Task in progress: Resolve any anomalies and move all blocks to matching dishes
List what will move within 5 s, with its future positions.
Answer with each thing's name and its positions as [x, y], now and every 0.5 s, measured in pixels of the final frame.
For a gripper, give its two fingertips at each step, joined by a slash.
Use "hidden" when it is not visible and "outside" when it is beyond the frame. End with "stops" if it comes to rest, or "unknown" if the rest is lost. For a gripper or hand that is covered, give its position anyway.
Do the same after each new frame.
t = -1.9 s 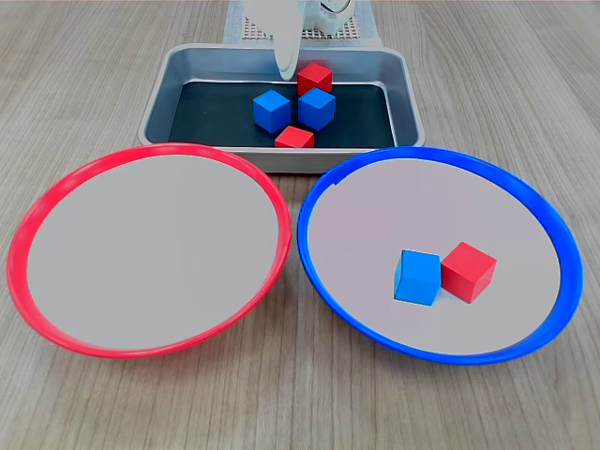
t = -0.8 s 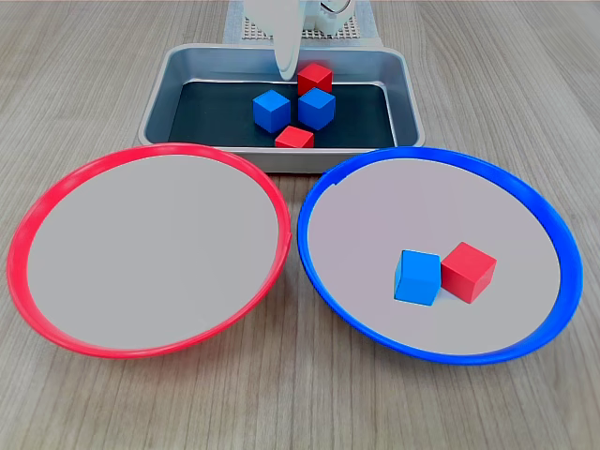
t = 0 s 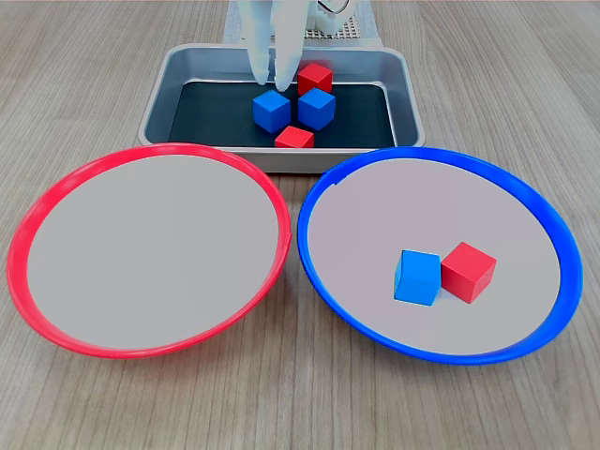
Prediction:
blue cube: [272, 112] [275, 110] [328, 137] [401, 200] [408, 234] [422, 240] [407, 246] [391, 250] [385, 250] stops
blue cube: [417, 278] [417, 278] [417, 278] [417, 278] [417, 279] [417, 280] [415, 283] [411, 284] stops
red cube: [468, 272] [468, 272] [468, 272] [468, 272] [468, 272] [468, 272] [468, 274] [460, 269] [429, 225] [234, 198] [171, 270]
white robot gripper: [262, 83]/[281, 90] [264, 94]/[289, 111] [314, 129]/[350, 153] [377, 196]/[424, 216] [392, 214]/[454, 232] [446, 212]/[527, 240] [444, 250]/[521, 282] [429, 260]/[492, 294] [401, 218]/[451, 252] [223, 200]/[232, 227] [156, 198]/[160, 226]

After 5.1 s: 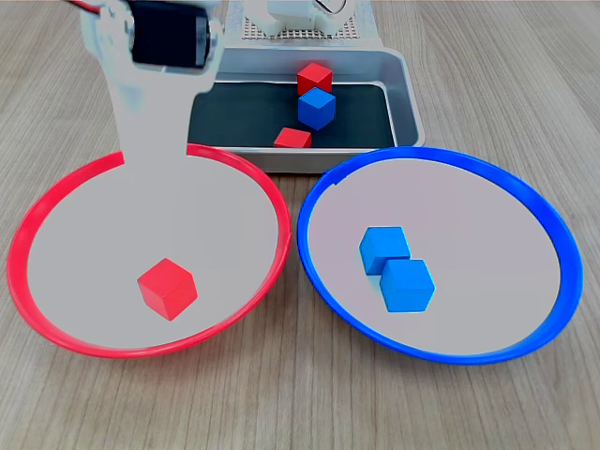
blue cube: [317, 109] [317, 109] [317, 109] [317, 109] [317, 109] [317, 109] [317, 109] [317, 109] [315, 107] [386, 112] [441, 250]
red cube: [167, 289] [167, 289] [167, 289] [167, 289] [167, 289] [160, 292] [150, 296] stops
red cube: [292, 147] [292, 147] [294, 147] [294, 120] [247, 122] [186, 216] [190, 265] stops
white robot gripper: [150, 198]/[155, 226] [234, 103]/[277, 116] [270, 132]/[319, 141] [269, 122]/[312, 132] [237, 123]/[253, 141] [185, 158]/[180, 179] [215, 112]/[227, 131] [296, 83]/[335, 108] [299, 96]/[326, 115] [364, 107]/[402, 119] [402, 143]/[461, 153]

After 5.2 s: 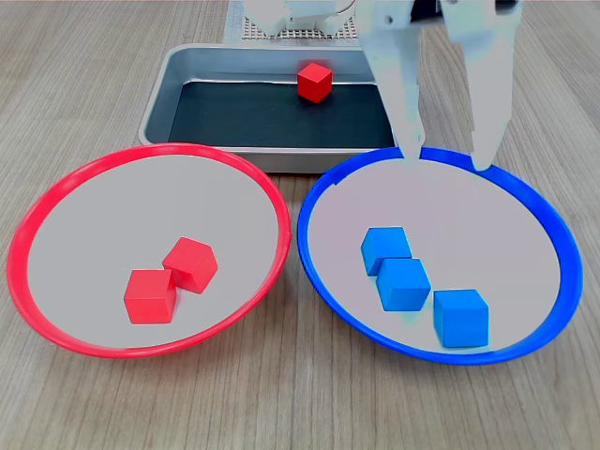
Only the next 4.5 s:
blue cube: [460, 318] [449, 312] [444, 310] stops
red cube: [315, 82] [315, 82] [315, 82] [313, 84] [270, 98] [187, 168] [156, 247] [161, 247] stops
white robot gripper: [412, 160]/[481, 170] [310, 93]/[359, 103] [280, 73]/[321, 85] [291, 84]/[326, 97] [256, 98]/[282, 117] [157, 145]/[183, 163] [155, 135]/[175, 133] [260, 54]/[261, 46] [291, 74]/[289, 65] [295, 79]/[293, 71]

